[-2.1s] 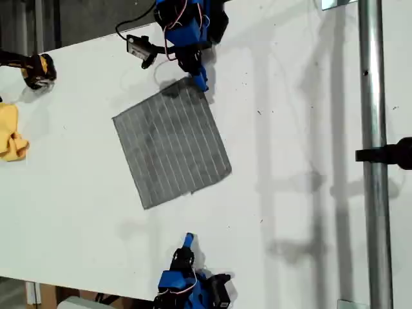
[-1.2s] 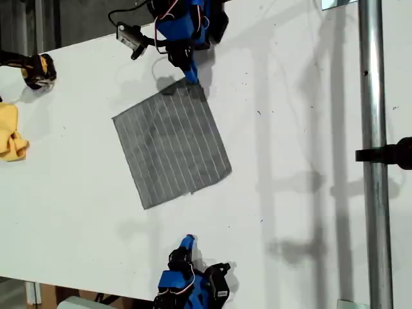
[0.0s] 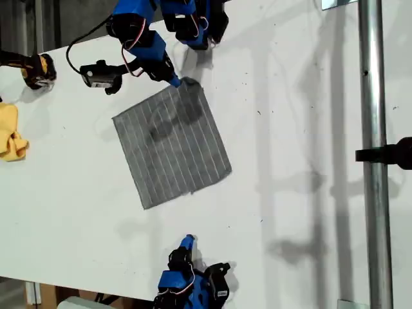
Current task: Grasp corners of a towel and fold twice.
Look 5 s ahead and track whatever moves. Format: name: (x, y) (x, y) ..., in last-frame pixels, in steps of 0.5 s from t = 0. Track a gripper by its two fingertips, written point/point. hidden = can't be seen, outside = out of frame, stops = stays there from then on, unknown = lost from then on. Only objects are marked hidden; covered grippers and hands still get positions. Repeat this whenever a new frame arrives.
robot's left gripper: (191, 233)/(191, 233) (191, 233)/(191, 233) (191, 233)/(191, 233) (191, 233)/(191, 233) (191, 233)/(191, 233) (191, 233)/(191, 233) (191, 233)/(191, 233) (191, 233)/(191, 233) (184, 236)/(184, 236) (181, 221)/(181, 221) (186, 188)/(186, 188)
robot's right gripper: (173, 77)/(174, 82) (167, 74)/(172, 94) (180, 71)/(182, 92) (187, 74)/(190, 94) (189, 74)/(189, 94) (189, 74)/(189, 93) (187, 79)/(188, 85) (187, 82)/(187, 82) stops

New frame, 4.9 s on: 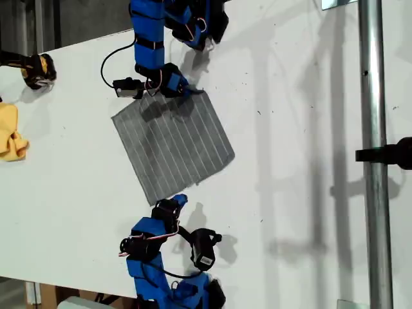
robot's left gripper: (185, 192)/(185, 192) (197, 174)/(197, 174) (208, 171)/(207, 172) (207, 171)/(199, 182) (210, 167)/(203, 178) (216, 161)/(210, 172) (221, 164)/(216, 173) (220, 170)/(217, 177) (221, 174)/(221, 174) (220, 178)/(220, 178) (211, 183)/(205, 195)

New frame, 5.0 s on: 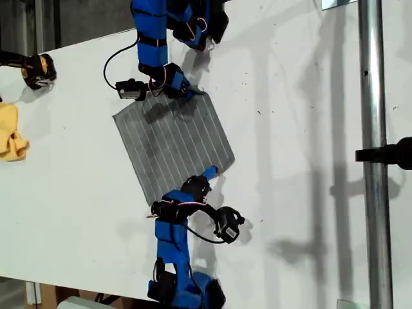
gray striped towel: (173, 142) (173, 142) (173, 142) (173, 142) (173, 143) (172, 149) (175, 153) (176, 154) (164, 154) (155, 154) (145, 156)
robot's left gripper: (211, 183)/(205, 195) (216, 169)/(209, 182) (225, 166)/(219, 178) (225, 169)/(221, 179) (225, 174)/(225, 175) (221, 182)/(221, 182) (219, 184)/(219, 185) (214, 186)/(213, 186) (184, 184)/(184, 185) (158, 191)/(158, 191) (136, 197)/(136, 197)
robot's right gripper: (189, 83)/(189, 83) (189, 83)/(189, 83) (189, 85)/(189, 85) (189, 86)/(189, 86) (189, 87)/(189, 87) (189, 93)/(189, 94) (192, 102)/(192, 102) (186, 107)/(186, 107) (155, 109)/(155, 109) (135, 122)/(135, 122) (110, 128)/(110, 128)

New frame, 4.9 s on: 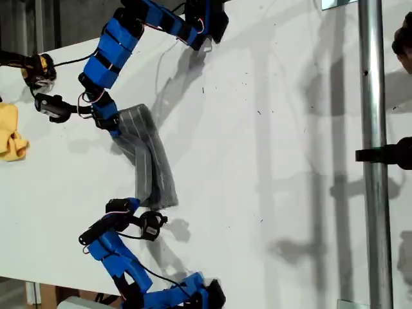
gray striped towel: (146, 156) (141, 157) (145, 158) (146, 157) (145, 157) (145, 157) (145, 158) (146, 158) (146, 158) (148, 156) (157, 144)
robot's left gripper: (139, 196)/(139, 196) (131, 199)/(131, 199) (154, 194)/(153, 194) (155, 202)/(154, 206) (138, 216)/(139, 231) (153, 232)/(155, 240) (173, 230)/(174, 235) (174, 230)/(176, 235) stops
robot's right gripper: (113, 128)/(113, 128) (109, 126)/(109, 126) (130, 119)/(130, 119) (133, 114)/(133, 120) (115, 92)/(114, 106) (132, 69)/(129, 83) (136, 70)/(133, 85) (124, 97)/(124, 112) (137, 110)/(138, 126) (141, 115)/(142, 118) (153, 94)/(153, 94)

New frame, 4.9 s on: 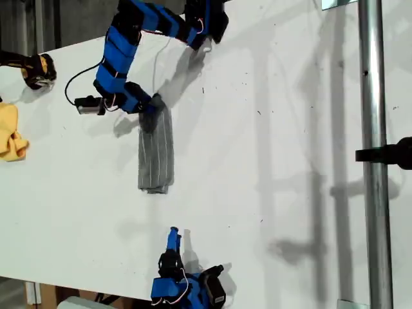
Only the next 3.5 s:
gray striped towel: (156, 145) (162, 141) (168, 136) (171, 134) (170, 138) (168, 141) stops
robot's left gripper: (177, 230)/(178, 234) (178, 230)/(179, 234) (179, 230)/(180, 234) (179, 230)/(180, 234) (180, 230)/(181, 234) (181, 229)/(182, 234) (186, 226)/(186, 231) (192, 232)/(194, 236)
robot's right gripper: (152, 100)/(152, 100) (178, 71)/(178, 71) (168, 97)/(168, 97) (159, 130)/(159, 130) (154, 142)/(154, 148) (119, 132)/(114, 146) (165, 81)/(165, 81) (189, 79)/(185, 86)

